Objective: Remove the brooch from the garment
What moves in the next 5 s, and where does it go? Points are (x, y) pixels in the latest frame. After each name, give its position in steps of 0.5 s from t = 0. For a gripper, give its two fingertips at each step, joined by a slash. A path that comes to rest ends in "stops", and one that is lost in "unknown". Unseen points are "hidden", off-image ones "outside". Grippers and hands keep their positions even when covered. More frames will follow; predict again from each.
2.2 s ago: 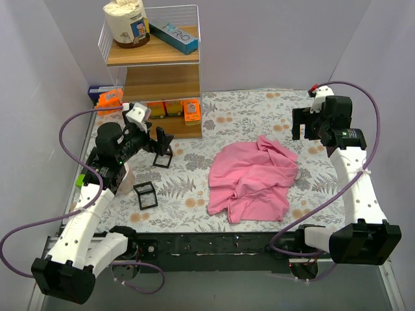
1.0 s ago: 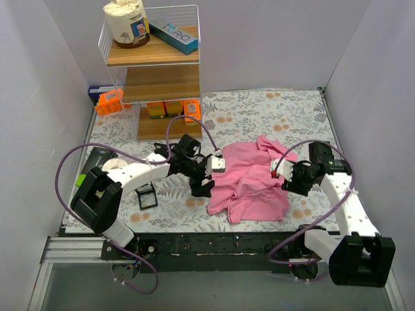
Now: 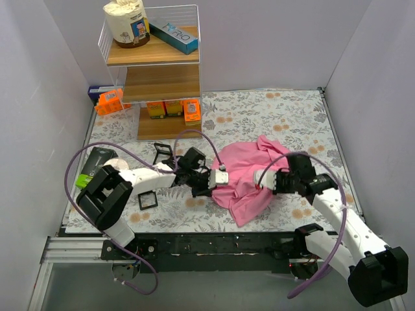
pink T-shirt: (250, 178) (259, 123) (255, 92) (242, 124) (229, 164) (226, 173) stops
round silver-green brooch: hidden (285, 140) (278, 128) hidden hidden hidden hidden hidden hidden hidden hidden
robot's left gripper: (211, 194)/(211, 195) (196, 102)/(197, 103) (183, 45)/(185, 46) (191, 143)/(192, 144) (194, 156)/(195, 157) (189, 153)/(190, 154) (188, 152)/(189, 152) (187, 152)/(188, 152) (186, 151)/(187, 152) stops
robot's right gripper: (277, 183)/(277, 183) (306, 84)/(306, 84) (324, 41)/(324, 41) (283, 150)/(292, 143) (240, 180)/(240, 165) (209, 208)/(205, 200) (198, 205)/(195, 197) (194, 201)/(193, 197) (202, 206)/(200, 199) (190, 204)/(190, 198) (194, 204)/(195, 196)

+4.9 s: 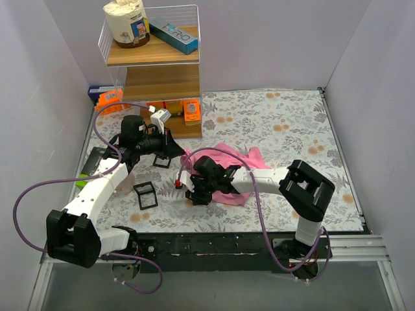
pink T-shirt: (226, 173) (225, 173) (225, 169) (233, 155) (236, 138) (203, 141) (179, 144) (179, 145) (179, 145) (179, 145) (186, 138)
round silver-green brooch: hidden hidden hidden (268, 173) (257, 174) hidden hidden hidden hidden hidden hidden
round gold-blue brooch: hidden hidden hidden hidden (220, 179) (197, 173) (181, 170) stops
small black frame case: (163, 155) (163, 155) (163, 155) (163, 155) (161, 155) (154, 155) (149, 155) stops
robot's left gripper: (184, 151)/(185, 151) (182, 150)/(182, 150) (181, 153)/(181, 153) (173, 137)/(173, 138) (152, 87)/(154, 88) (152, 81)/(153, 81) (158, 99)/(159, 99) (156, 102)/(157, 102) stops
robot's right gripper: (193, 204)/(194, 198) (189, 195)/(189, 192) (208, 176)/(208, 176) (272, 109)/(272, 109) (359, 82)/(359, 82) (328, 87)/(334, 85) (237, 139)/(239, 132) (207, 142)/(207, 135) (207, 149)/(205, 141) (207, 146)/(207, 146) (220, 118)/(220, 118)

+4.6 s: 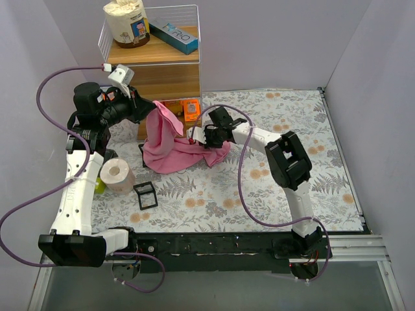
pink T-shirt: (179, 145) (188, 136) (221, 121) (253, 107) (249, 139) (238, 168) (247, 169) (257, 171) (259, 172) stops
round silver-green brooch: hidden hidden hidden (277, 131) (270, 178) (267, 217) (270, 206) (273, 195) (274, 192) (274, 192) hidden
round gold-blue brooch: (181, 170) (181, 170) (200, 154) (219, 137) (210, 187) (204, 222) (216, 206) (228, 189) (231, 184) stops
wire rack with wooden shelves: (159, 76) (159, 76) (159, 76) (159, 76) (159, 76) (160, 76) (163, 73) (165, 71) stops
long teal box: (173, 36) (173, 36) (173, 36) (173, 36) (173, 36) (174, 35) (176, 31) (178, 27) stops
robot's left gripper: (154, 103)/(156, 104) (153, 96)/(154, 96) (140, 44)/(142, 45) (140, 36)/(141, 37) (101, 37)/(104, 40) (152, 37)/(153, 39) (213, 101)/(214, 102) (226, 92)/(227, 92) (226, 94)/(229, 96) (230, 111)/(237, 124) (213, 154)/(218, 165)
robot's right gripper: (207, 145)/(207, 145) (236, 96)/(236, 96) (316, 47)/(316, 47) (377, 16)/(377, 16) outside (368, 82)/(368, 82) (350, 130)/(350, 130) (345, 120)/(345, 120) (346, 120)/(346, 120) (321, 119)/(335, 111) (270, 183)/(273, 168)

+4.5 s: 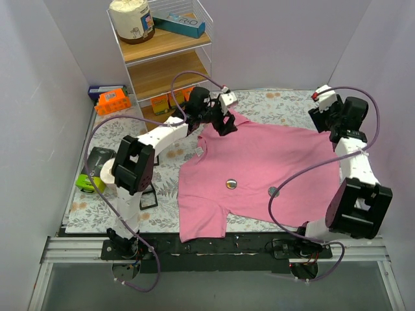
round silver-green brooch: (274, 192) hidden hidden hidden hidden hidden hidden hidden hidden hidden (263, 170)
robot's left gripper: (230, 116)/(237, 129) (211, 157)/(217, 167) (204, 163)/(214, 175) (204, 163)/(214, 174) (204, 163)/(214, 174) (204, 163)/(215, 174) (204, 163)/(215, 174) (204, 164)/(214, 175) (204, 164)/(214, 175) (205, 165)/(215, 176) (225, 152)/(232, 163)
robot's right gripper: (316, 119)/(331, 111) (270, 188)/(272, 172) (271, 203)/(270, 186) (272, 201)/(271, 187) (270, 195)/(270, 181) (268, 196)/(269, 183) (271, 190)/(273, 181) (272, 183)/(273, 182) (278, 180)/(278, 178) (278, 179)/(278, 179) (266, 171)/(266, 171)

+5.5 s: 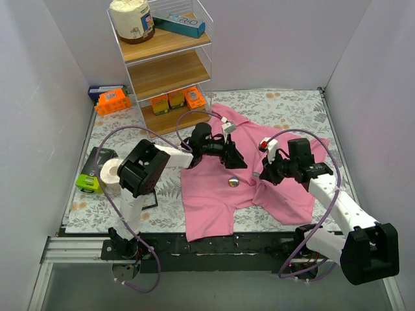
robot's left gripper: (244, 159)/(248, 166) (250, 170)/(251, 175) (253, 173)/(254, 176) stops
robot's right gripper: (260, 176)/(260, 176) (260, 174)/(260, 174) (260, 175)/(260, 175) (260, 174)/(260, 174) (261, 174)/(261, 174) (259, 175)/(261, 174) (258, 176)/(261, 174) (259, 176)/(260, 175) (260, 174)/(263, 173) (261, 172)/(267, 169) (263, 170)/(267, 165)

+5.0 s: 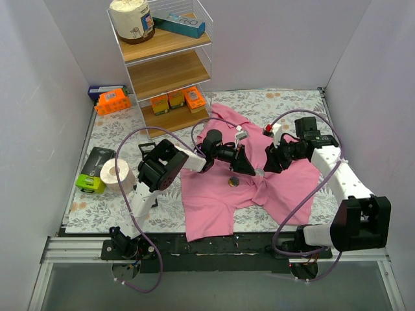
round silver-green brooch: (259, 172) (258, 172) (257, 172) (257, 172) (261, 170) (266, 168) hidden hidden hidden hidden (279, 170)
robot's left gripper: (256, 174)/(256, 174) (256, 174)/(256, 175) (255, 175)/(255, 175) (255, 175)/(255, 175) (254, 173)/(254, 175) (225, 157)/(228, 163) (201, 178)/(206, 185) (193, 179)/(198, 186) stops
robot's right gripper: (264, 169)/(268, 163) (261, 175)/(263, 171) (261, 173)/(261, 173) (260, 174)/(260, 173) (261, 173)/(261, 173) (271, 168)/(271, 168) (275, 164)/(275, 164) (278, 165)/(278, 165) (280, 166)/(280, 166) (281, 169)/(281, 169) (282, 171)/(282, 171)

